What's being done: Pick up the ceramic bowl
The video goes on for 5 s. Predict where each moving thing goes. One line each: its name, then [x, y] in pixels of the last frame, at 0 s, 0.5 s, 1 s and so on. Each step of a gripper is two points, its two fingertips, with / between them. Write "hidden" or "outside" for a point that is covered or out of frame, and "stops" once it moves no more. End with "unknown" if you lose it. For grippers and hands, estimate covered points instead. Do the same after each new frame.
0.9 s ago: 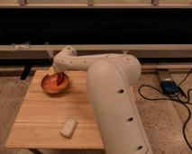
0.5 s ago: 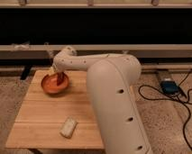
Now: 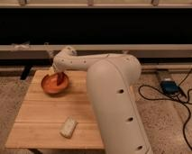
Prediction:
orange ceramic bowl: [56, 84] [56, 84] [56, 84] [56, 84] [56, 84] [56, 84] [55, 84] [55, 85] [56, 87] [58, 83] [59, 79]
dark red snack bar: [60, 78] [60, 78] [60, 78] [60, 78] [60, 78] [60, 78] [60, 78] [59, 78] [58, 80] [55, 87] [55, 83]
robot's right gripper: [49, 74]/[64, 68] [49, 74]/[64, 68] [49, 74]/[64, 68] [52, 74]/[66, 68] [56, 78]/[71, 71] [58, 83]/[72, 77] [61, 85]/[73, 80] [65, 84]/[68, 83] [67, 83]/[68, 83] [69, 77]/[69, 77] [69, 72]/[70, 72]

